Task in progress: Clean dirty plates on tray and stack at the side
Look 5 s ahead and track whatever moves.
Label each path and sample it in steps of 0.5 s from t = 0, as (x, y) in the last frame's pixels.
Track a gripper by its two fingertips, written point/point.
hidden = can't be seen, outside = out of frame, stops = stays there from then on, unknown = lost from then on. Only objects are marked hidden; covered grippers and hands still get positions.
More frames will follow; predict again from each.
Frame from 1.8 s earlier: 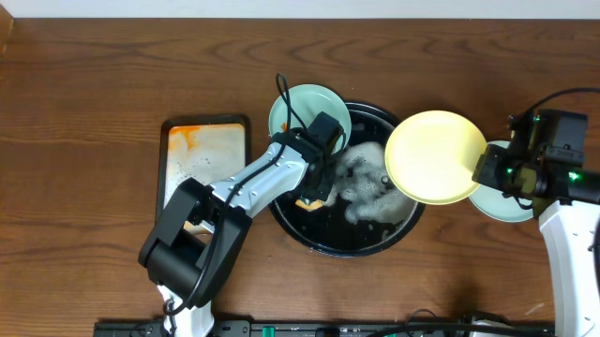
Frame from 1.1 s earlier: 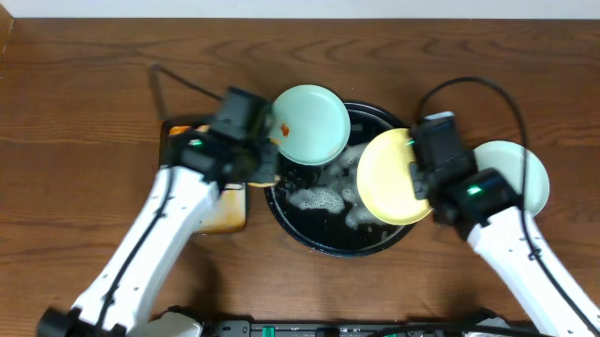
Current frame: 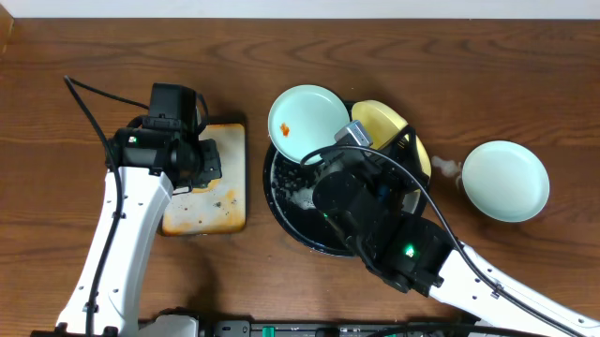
yellow plate: (391, 148) (394, 147) (395, 147) (395, 147) (400, 146) (408, 144) (467, 141) (499, 158) (504, 177) stops
robot's right gripper: (409, 130)/(409, 130) (411, 130)/(411, 130) (411, 130)/(411, 130) (411, 129)/(411, 129) (416, 128)/(416, 128) (446, 130)/(446, 130) (516, 146)/(516, 146) (546, 181)/(546, 181) (545, 191)/(550, 195) (469, 132)/(483, 138) (371, 125)/(382, 123)

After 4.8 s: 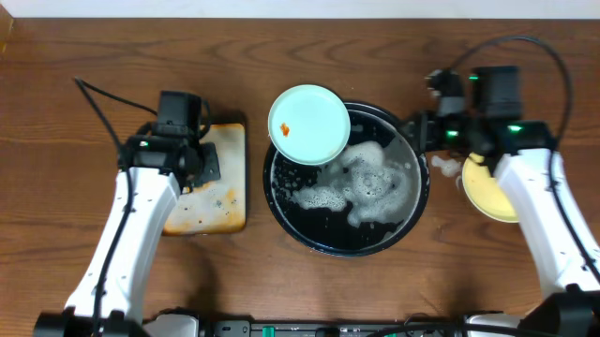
mint green plate: (309, 124) (309, 124) (309, 125) (307, 130) (303, 146) (302, 148) (310, 154) (316, 157) stops
yellow and green sponge: (201, 174) (204, 177) (207, 181) stops
robot's left gripper: (194, 170)/(197, 170) (199, 169)/(201, 169) (204, 183)/(206, 183) stops
robot's right gripper: (394, 126)/(408, 125) (350, 126)/(363, 121) (341, 123)/(352, 118) (348, 123)/(348, 123) (352, 116)/(357, 114) (335, 133)/(342, 129) (353, 138)/(353, 138) (349, 130)/(364, 122) (335, 139)/(343, 132) (339, 142)/(343, 137) (338, 128)/(347, 119)

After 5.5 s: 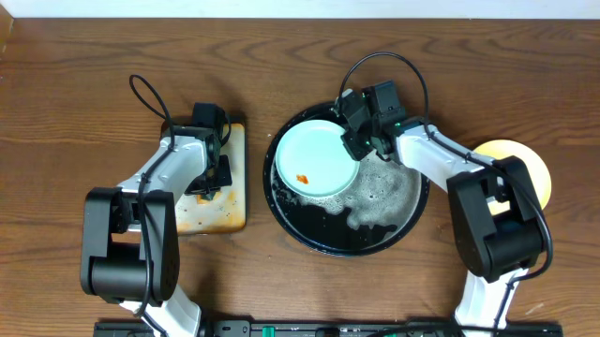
mint green plate: (317, 158) (341, 157) (353, 178) (359, 180) stops
yellow and green sponge: (208, 185) (208, 186) (208, 186) (209, 188) (216, 189) (221, 188) (221, 187) (220, 186) (218, 182) (215, 178) (210, 175)
rectangular tray of soapy water: (202, 175) (202, 175) (202, 175) (202, 175) (213, 178) (216, 180) (211, 179) (205, 177) (201, 180) (198, 184) (194, 187)
robot's left gripper: (205, 188)/(207, 187) (205, 188)/(207, 188) (205, 189)/(207, 188) (205, 191)/(207, 191) (209, 182)/(211, 182) (225, 173)/(227, 173) (235, 191)/(237, 191) (227, 187)/(229, 187) (206, 185)/(208, 185) (218, 170)/(220, 170) (207, 173)/(209, 173)
robot's right gripper: (348, 135)/(348, 135) (381, 147)/(381, 147) (381, 170)/(404, 171) (382, 166)/(396, 163) (376, 172)/(386, 170) (380, 157)/(393, 153) (385, 178)/(401, 175) (389, 181)/(406, 178) (393, 178)/(411, 176) (406, 183)/(421, 184) (400, 181)/(408, 182)

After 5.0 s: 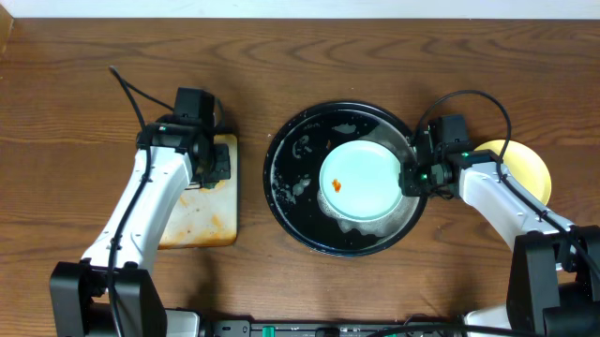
yellow and green sponge: (212, 174) (208, 184) (211, 190) (221, 177) (303, 160) (345, 178) (352, 180) (345, 175) (327, 165) (309, 155) (271, 146)
robot's left gripper: (208, 172)/(210, 172) (200, 183)/(202, 183) (209, 196)/(211, 196) (211, 174)/(214, 174) (302, 159)/(305, 159) (349, 181)/(351, 181) (357, 183)/(359, 183) (333, 175)/(335, 175) (318, 169)/(320, 169) (293, 155)/(295, 155) (278, 134)/(281, 134)

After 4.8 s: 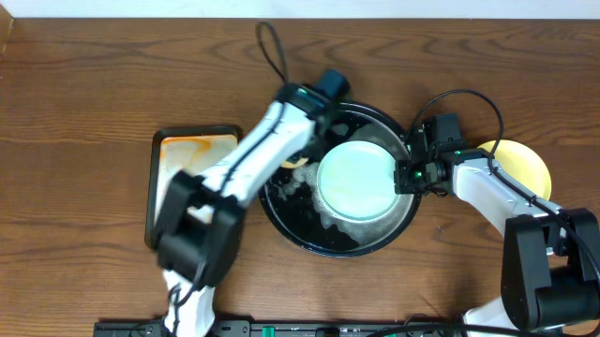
yellow and green sponge: (297, 149) (218, 139) (200, 179) (200, 193) stops
robot's left gripper: (289, 144)/(292, 145) (215, 139)/(217, 139) (192, 188)/(195, 187) (180, 190)/(208, 182) stops
robot's right gripper: (399, 181)/(399, 181) (399, 181)/(399, 181) (399, 181)/(399, 181) (407, 176)/(407, 176) (408, 173)/(419, 172) (398, 180)/(402, 180) (406, 171)/(406, 171) (408, 160)/(409, 159) (398, 182)/(405, 182) (400, 179)/(400, 179) (407, 163)/(410, 163)

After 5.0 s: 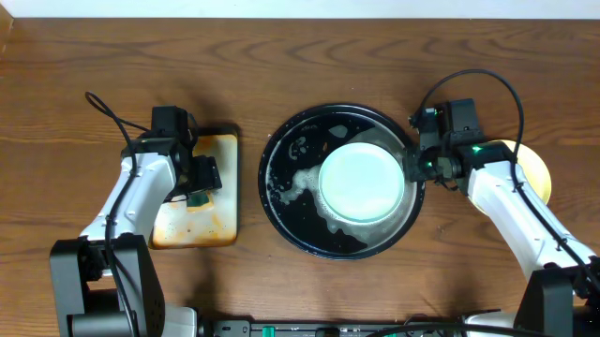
mint green plate: (361, 183) (359, 183) (355, 179) (363, 165) (375, 151) (373, 149) (379, 146) stops
robot's right gripper: (407, 163)/(410, 163) (396, 177)/(396, 177) (391, 171)/(391, 171) (408, 152)/(408, 152) (417, 136)/(417, 136) (402, 129)/(402, 129) (405, 128)/(405, 128) stops

